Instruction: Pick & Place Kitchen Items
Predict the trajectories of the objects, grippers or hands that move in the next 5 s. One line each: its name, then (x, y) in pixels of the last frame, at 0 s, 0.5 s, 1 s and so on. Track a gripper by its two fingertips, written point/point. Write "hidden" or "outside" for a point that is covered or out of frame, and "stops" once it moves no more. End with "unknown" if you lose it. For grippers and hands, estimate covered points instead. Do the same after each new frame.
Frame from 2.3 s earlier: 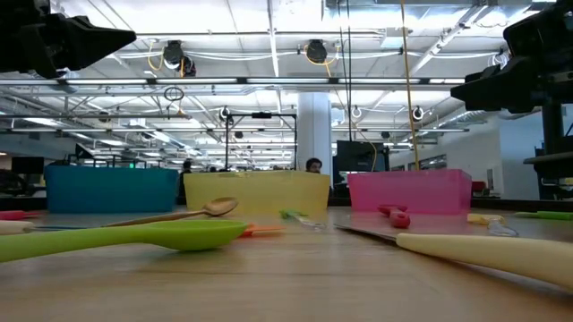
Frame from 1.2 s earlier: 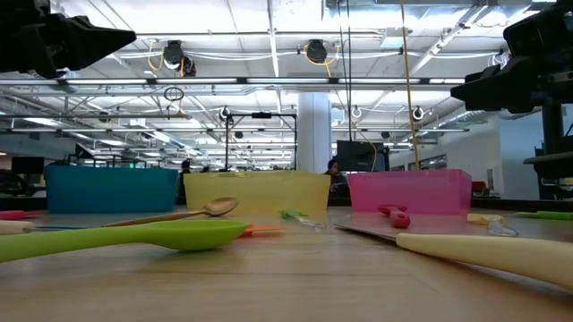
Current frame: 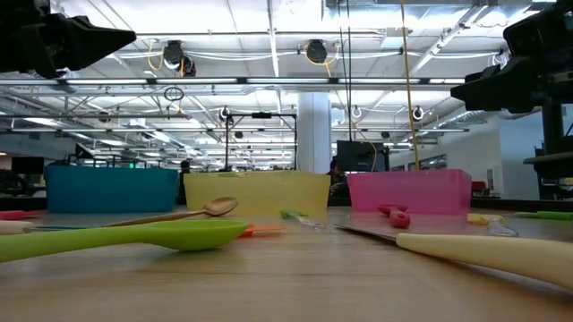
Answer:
robot's right gripper: (457, 108)/(457, 108) (457, 108)/(457, 108) (457, 108)/(457, 108) (457, 108)/(457, 108) (457, 108)/(457, 108) (457, 108)/(457, 108) (457, 108)/(457, 108) (457, 108)/(457, 108) (457, 109)/(457, 109) (457, 108)/(457, 108) (445, 90)/(445, 91)

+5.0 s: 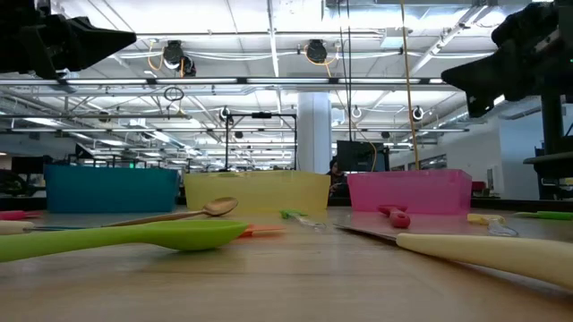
robot's left gripper: (137, 34)/(136, 35) (133, 24)/(132, 24) (137, 3)/(136, 0) outside outside outside (163, 7)/(161, 4) (183, 35)/(176, 20) (191, 117)/(192, 108) (204, 171)/(211, 163) (198, 205)/(207, 198)
robot's right gripper: (445, 90)/(445, 91) (435, 72)/(435, 72) (423, 50)/(423, 50) (394, 3)/(394, 3) (399, 32)/(399, 32) outside outside outside outside outside/(330, 4) (329, 1)/(329, 8)

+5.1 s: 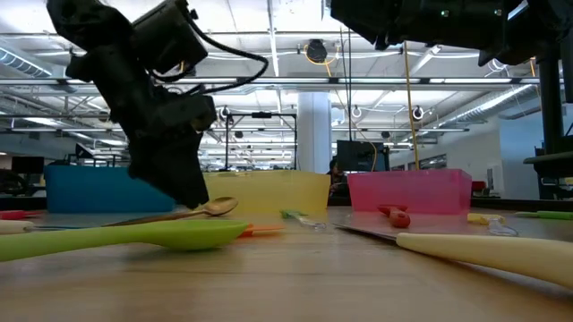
wooden spoon: (172, 216) (172, 216) (172, 204) (170, 181) (164, 139) (151, 125) (140, 141) (131, 164) hidden hidden hidden
robot's left gripper: (197, 211)/(207, 205) (201, 219)/(205, 217) (202, 219)/(203, 218) (218, 161)/(218, 161) (200, 124)/(201, 124) (175, 119)/(175, 119) (153, 144)/(153, 144) (143, 173)/(144, 173) (135, 196)/(137, 196) (133, 205)/(137, 206) (136, 206)/(138, 207)
robot's right gripper: (329, 1)/(329, 9) (328, 7)/(328, 14) (328, 7)/(328, 14) (328, 7)/(328, 14) (328, 9)/(328, 16) (328, 10)/(328, 17) (328, 11)/(327, 17) (328, 11)/(327, 18) (328, 11)/(327, 18) (327, 21)/(327, 29) (329, 50)/(328, 57)

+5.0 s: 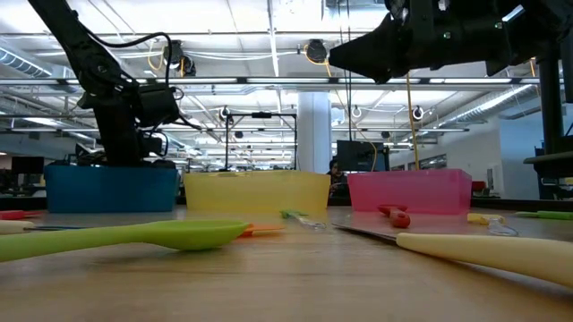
red silicone spoon: (394, 215) (394, 215) (394, 215) (394, 215) (394, 215) (394, 215) (394, 215) (393, 215) (393, 212) (401, 206) (383, 180)
robot's left gripper: (136, 206)/(138, 207) (147, 189)/(151, 190) (168, 160)/(172, 159) (183, 143)/(186, 142) (185, 143)/(187, 141) (185, 142)/(188, 141) (185, 142)/(188, 141) (185, 142)/(187, 141) (185, 142)/(187, 141) (184, 143)/(187, 142) (179, 149)/(182, 147)
robot's right gripper: (329, 50)/(328, 57) (328, 68)/(330, 76) (309, 52)/(311, 64) outside (319, 60)/(331, 67) (387, 166)/(403, 171) (390, 183)/(407, 189) (385, 214)/(402, 219) (381, 212)/(389, 214) (379, 210)/(382, 210) (351, 156)/(353, 157)

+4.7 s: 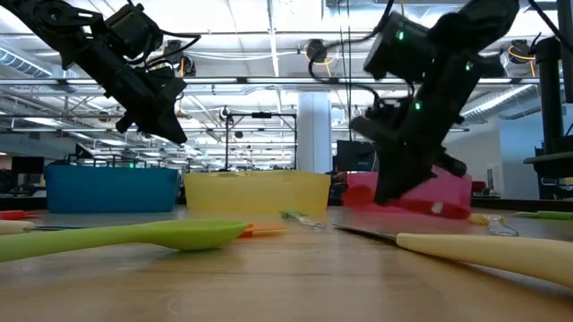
red silicone spoon: (404, 203) (369, 165) (335, 127) (304, 85) (282, 51) (275, 44) (274, 44) (274, 44) (274, 44) (274, 46) (272, 48)
robot's left gripper: (184, 143)/(187, 142) (180, 148)/(183, 147) (196, 129)/(197, 128) (226, 80)/(225, 77) (262, 60)/(263, 57) (267, 54)/(267, 50) (268, 56)/(267, 44) (273, 42)/(274, 26) (288, 61)/(290, 47) (294, 64)/(295, 58) (293, 67)/(294, 64)
robot's right gripper: (378, 197)/(381, 198) (334, 138)/(335, 139) (311, 117)/(313, 119) (290, 65)/(291, 67) (274, 37)/(275, 39) (265, 23)/(266, 26) (265, 25)/(266, 28) (265, 25)/(266, 27) (265, 24)/(266, 27) (265, 27)/(265, 30) (262, 35)/(265, 43)

